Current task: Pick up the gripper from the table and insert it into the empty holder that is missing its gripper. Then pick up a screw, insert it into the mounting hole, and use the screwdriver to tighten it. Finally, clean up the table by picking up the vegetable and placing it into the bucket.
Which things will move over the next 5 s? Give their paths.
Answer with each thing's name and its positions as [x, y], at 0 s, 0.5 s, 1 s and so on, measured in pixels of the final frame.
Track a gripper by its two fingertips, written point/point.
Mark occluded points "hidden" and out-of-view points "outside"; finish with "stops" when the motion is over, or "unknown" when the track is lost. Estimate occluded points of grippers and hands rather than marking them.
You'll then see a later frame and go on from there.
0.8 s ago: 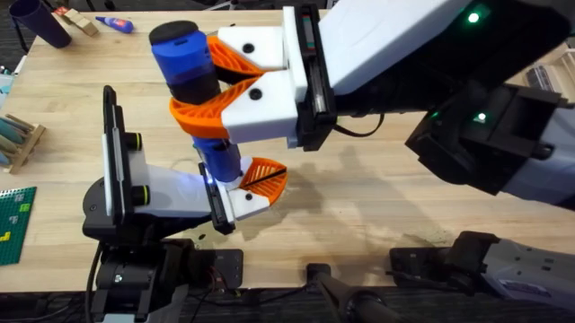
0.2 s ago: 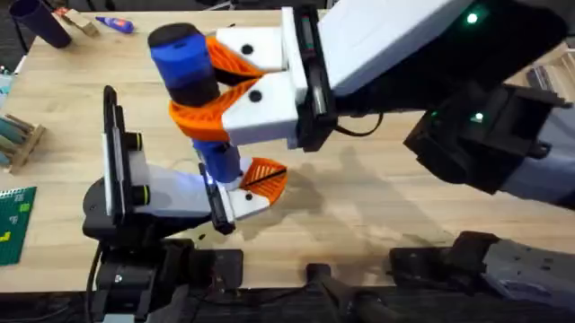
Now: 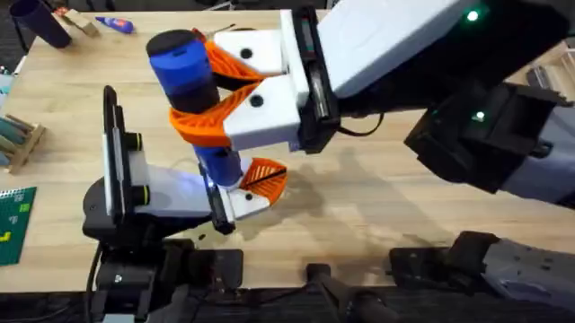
blue and black electric screwdriver: [197, 108] [194, 86] [200, 89] [201, 91] [200, 92] [198, 94] stops
robot's right gripper: [168, 92]/[168, 90] [158, 66]/[158, 63] [173, 77]/[173, 75] [174, 78]/[173, 76] [173, 80]/[173, 77] [169, 86]/[168, 84] stops

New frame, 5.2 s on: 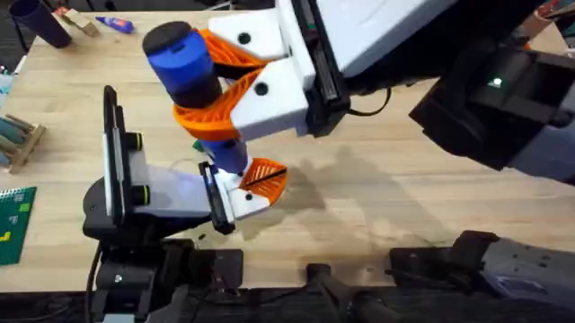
blue and black electric screwdriver: [197, 97] [193, 89] [192, 87] [194, 91] [196, 95] [198, 96] [200, 99] [201, 100] [199, 92] [193, 71] [187, 50]
robot's right gripper: [169, 88]/[168, 86] [163, 77]/[162, 74] [164, 78]/[163, 76] [167, 83]/[166, 80] [169, 86]/[168, 84] [170, 85]/[170, 83] [173, 88]/[172, 86] [173, 88]/[173, 86] [174, 89]/[173, 87] [174, 89]/[173, 87] [139, 15]/[139, 12]

